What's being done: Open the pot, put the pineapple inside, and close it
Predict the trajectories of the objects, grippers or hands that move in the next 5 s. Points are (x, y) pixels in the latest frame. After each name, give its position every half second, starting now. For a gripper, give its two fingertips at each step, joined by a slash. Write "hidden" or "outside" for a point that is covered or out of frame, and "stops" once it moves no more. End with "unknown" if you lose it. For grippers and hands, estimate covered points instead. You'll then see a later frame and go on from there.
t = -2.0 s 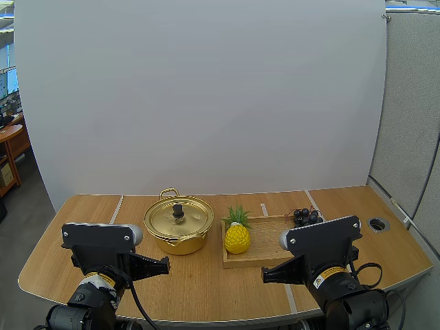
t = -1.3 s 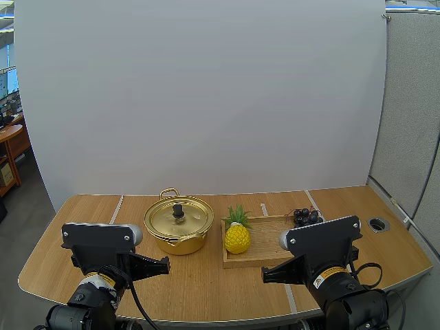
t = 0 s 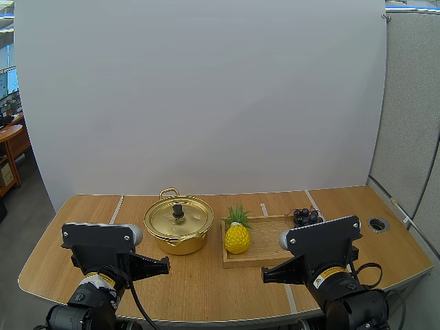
robot's left gripper: (133, 241)/(133, 241) (130, 233)/(130, 233) (114, 184)/(114, 184) (109, 189)/(109, 189) (135, 195)/(135, 195) (149, 186)/(149, 186) (134, 177)/(167, 184) (137, 171)/(169, 187) (162, 180)/(185, 194) (172, 197)/(193, 208) (171, 201)/(192, 212)
robot's right gripper: (300, 250)/(300, 250) (301, 245)/(301, 245) (313, 199)/(313, 199) (320, 204)/(320, 204) (313, 232)/(313, 232) (302, 222)/(302, 222) (284, 218)/(318, 211) (279, 217)/(317, 211) stops

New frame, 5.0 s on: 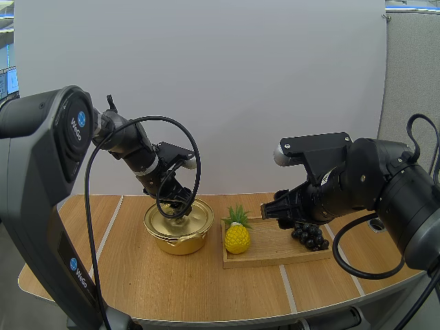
gold pot lid with black knob: (179, 217) (179, 217) (179, 216) (179, 214) (173, 138) (155, 14) hidden hidden hidden hidden hidden
robot's left gripper: (171, 201)/(192, 212) (172, 204)/(192, 214) (173, 208)/(193, 218) (180, 205)/(187, 209) (171, 116)/(180, 122) outside outside outside stops
robot's right gripper: (278, 215)/(316, 209) (278, 215)/(316, 209) (278, 215)/(316, 209) (278, 215)/(316, 209) (278, 215)/(316, 209) (275, 214)/(313, 210) (257, 220)/(293, 217) (240, 201)/(273, 199) (231, 216)/(261, 213) (229, 223)/(259, 219) (228, 228)/(257, 224)

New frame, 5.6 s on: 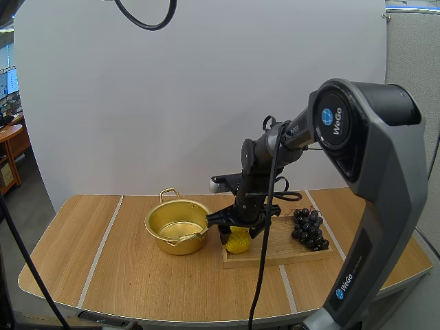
yellow toy pineapple: (237, 232) (238, 230) (222, 208) (192, 186) (183, 207) (184, 220) (183, 222) stops
robot's right gripper: (224, 241)/(252, 236) (225, 246)/(251, 242) (212, 214)/(238, 208) (173, 198)/(199, 189) (173, 222)/(197, 212) (175, 236)/(198, 226) (170, 238)/(194, 227) (167, 224)/(193, 213) (167, 179)/(197, 168) (174, 178)/(201, 169) (179, 175)/(179, 175)

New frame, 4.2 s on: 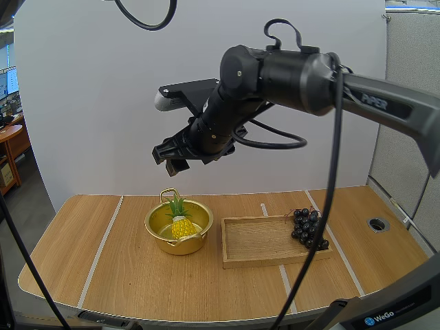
robot's right gripper: (171, 172)/(204, 161) (184, 174)/(185, 174) (175, 189)/(175, 189) (166, 196)/(166, 196) (172, 201)/(172, 201) (181, 208)/(181, 208) (180, 204)/(180, 204) (182, 160)/(182, 160) (209, 156)/(209, 156) (261, 170)/(261, 170) (275, 212)/(275, 212)

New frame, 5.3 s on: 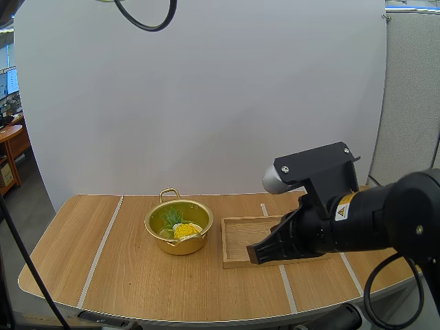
gold pot lid with black knob: hidden hidden hidden (174, 171) (176, 187) (179, 204) (180, 215) stops
robot's left gripper: outside (137, 20)/(149, 25) (165, 90)/(175, 94) (174, 163)/(182, 168) (180, 191)/(188, 195) (181, 202)/(188, 205) (180, 208)/(187, 212) (179, 209)/(186, 213) (178, 211)/(186, 215) (170, 194)/(189, 207) (158, 118)/(183, 137)

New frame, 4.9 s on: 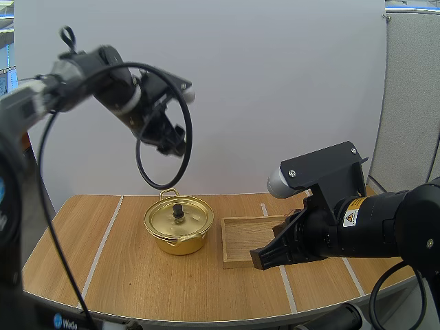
robot's left gripper: (162, 131)/(185, 148) (149, 103)/(179, 126) (140, 115)/(175, 141) (143, 182)/(176, 207) (151, 210)/(154, 212) (70, 170)/(70, 170) (55, 165)/(55, 165) (83, 178)/(83, 178) (118, 184)/(118, 184) (126, 233)/(126, 233) (128, 239)/(128, 239)
robot's right gripper: (278, 233)/(278, 233) (278, 233)/(278, 233) (278, 233)/(278, 233) (278, 233)/(278, 233) (280, 231)/(280, 231) (295, 190)/(295, 190) (300, 187)/(300, 187) (301, 187)/(301, 187) (298, 197)/(298, 197) (292, 242)/(292, 242) (292, 250)/(292, 250)

